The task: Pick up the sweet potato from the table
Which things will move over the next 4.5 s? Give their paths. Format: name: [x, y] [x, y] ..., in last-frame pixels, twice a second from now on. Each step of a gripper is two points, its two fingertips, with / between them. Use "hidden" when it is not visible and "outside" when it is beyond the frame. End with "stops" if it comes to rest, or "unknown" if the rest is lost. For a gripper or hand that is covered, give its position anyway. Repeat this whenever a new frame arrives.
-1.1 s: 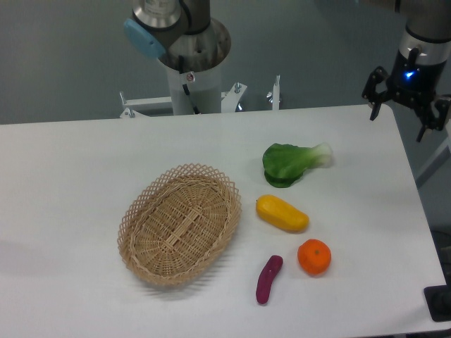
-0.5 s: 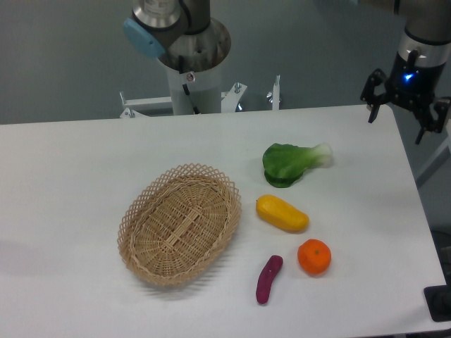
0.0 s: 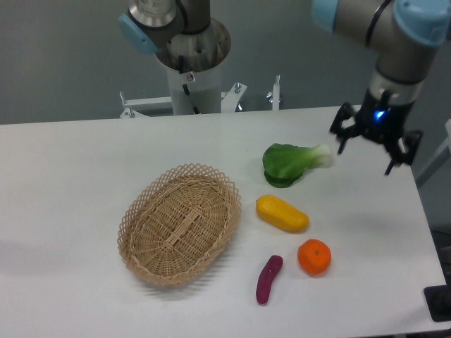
purple sweet potato: [268, 279] [268, 279] [268, 279] [268, 279] [270, 281] [271, 283] [285, 274] [317, 238] [349, 198] [357, 187]
gripper: [387, 169]/[343, 150] [329, 226]/[286, 211] [293, 263]/[257, 245] [291, 271]/[256, 254] [291, 271]/[262, 258] [283, 270]/[274, 266] [294, 267]/[284, 263] [334, 224]/[323, 219] [369, 180]/[358, 175] [372, 177]/[361, 171]

